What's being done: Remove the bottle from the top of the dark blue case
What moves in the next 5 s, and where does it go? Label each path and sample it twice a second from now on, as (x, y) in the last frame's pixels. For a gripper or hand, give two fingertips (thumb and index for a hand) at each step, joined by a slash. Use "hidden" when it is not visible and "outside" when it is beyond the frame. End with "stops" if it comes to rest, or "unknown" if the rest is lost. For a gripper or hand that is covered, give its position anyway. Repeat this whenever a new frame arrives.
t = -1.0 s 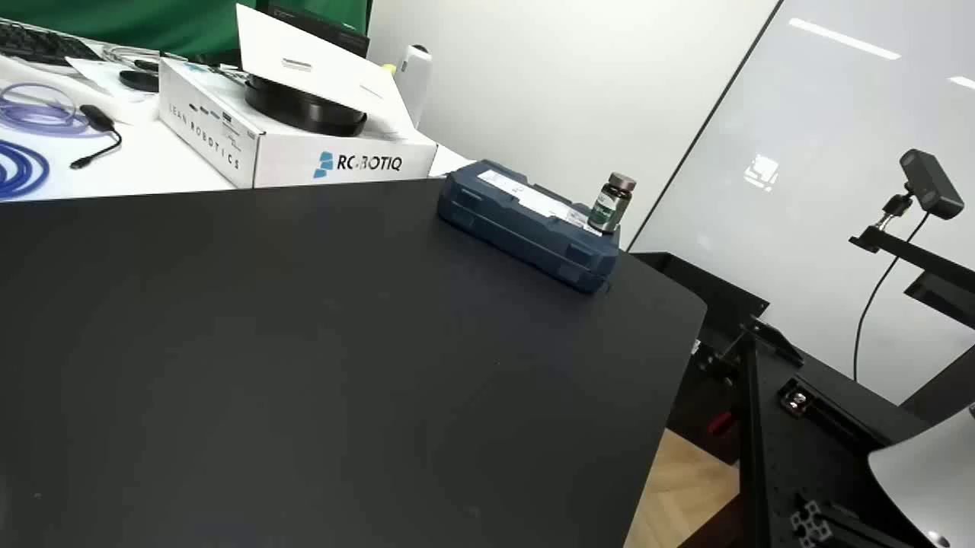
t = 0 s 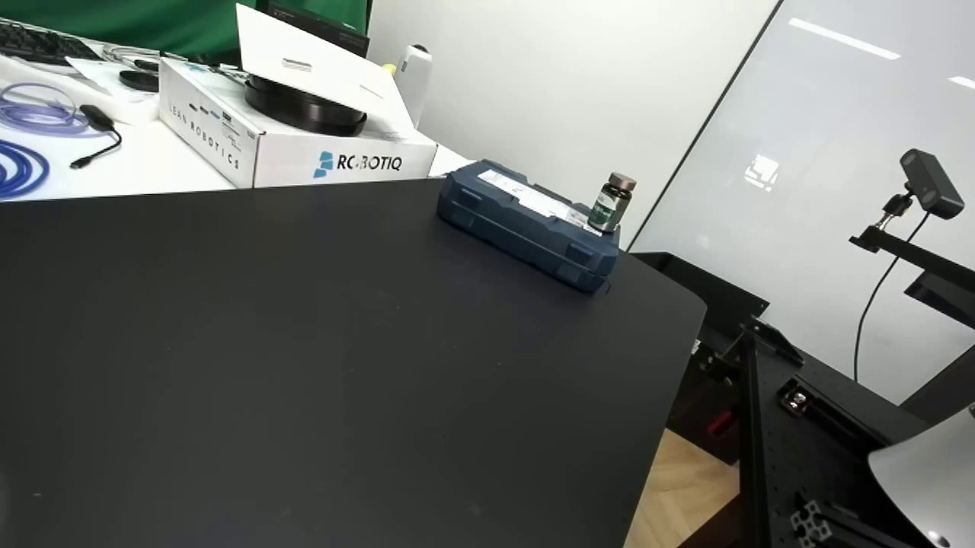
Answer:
human hand: outside (948, 321)/(934, 329) (909, 326)/(891, 324) (887, 352)/(870, 349) (873, 368)/(855, 365) (870, 377)/(851, 376) (873, 381)/(855, 382) outside outside outside outside
gripper: outside outside (689, 43)/(670, 27) (667, 94)/(646, 80) (653, 127)/(629, 113) (641, 157)/(609, 141) (634, 171)/(597, 155) (640, 177)/(601, 165) (641, 178)/(602, 166) (638, 182)/(600, 170) (631, 186)/(600, 177)

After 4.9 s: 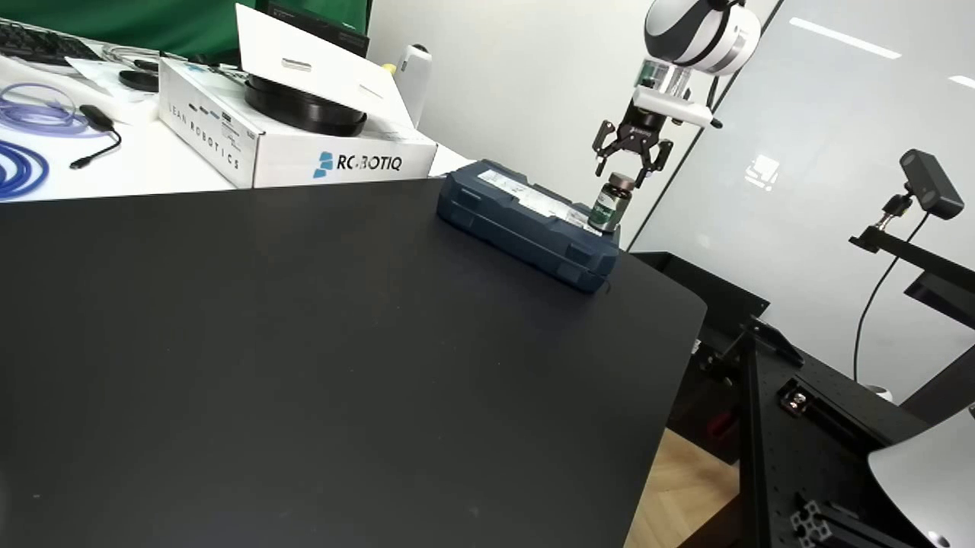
green-labelled pill bottle: (611, 202) (600, 183) (580, 166) (546, 150) (512, 135) (504, 177) (507, 240) (509, 299) (510, 301) stops
gripper: (635, 185)/(599, 175) (624, 183)/(600, 176) (606, 126)/(582, 116) (578, 62)/(556, 48) (528, 77)/(505, 69) (510, 163)/(493, 165) (514, 231)/(502, 241) (521, 262)/(508, 274) (521, 264)/(508, 276) (528, 262)/(512, 277) (535, 238)/(516, 253)

